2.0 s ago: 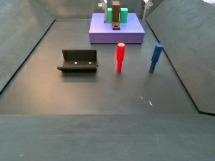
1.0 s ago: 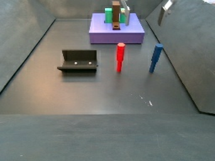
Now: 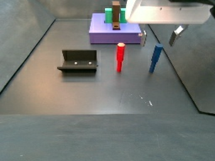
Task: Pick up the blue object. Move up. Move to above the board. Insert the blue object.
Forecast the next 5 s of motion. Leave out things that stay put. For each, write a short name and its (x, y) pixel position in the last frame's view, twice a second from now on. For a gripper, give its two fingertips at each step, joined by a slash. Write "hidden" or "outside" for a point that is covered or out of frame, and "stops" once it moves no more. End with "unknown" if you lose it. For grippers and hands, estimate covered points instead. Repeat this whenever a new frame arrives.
blue peg: (156, 58) (156, 58) (156, 58) (156, 58) (156, 58) (157, 58) (158, 59) (158, 59) (159, 59) (164, 44) (180, 2)
gripper: (142, 45)/(169, 45) (144, 51)/(170, 51) (145, 57)/(171, 56) (144, 55)/(170, 55) (144, 52)/(171, 52) (149, 52)/(166, 52) (152, 53)/(164, 53) (151, 52)/(164, 53) (153, 52)/(165, 52) (158, 37)/(171, 38) outside

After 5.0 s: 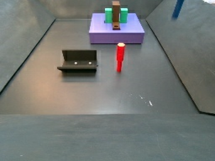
blue peg: (180, 2) hidden hidden hidden hidden (114, 0) (116, 0) (116, 1) (115, 1) (115, 2) (115, 7)
gripper: outside outside outside outside outside outside outside outside outside outside (109, 4)/(116, 4)

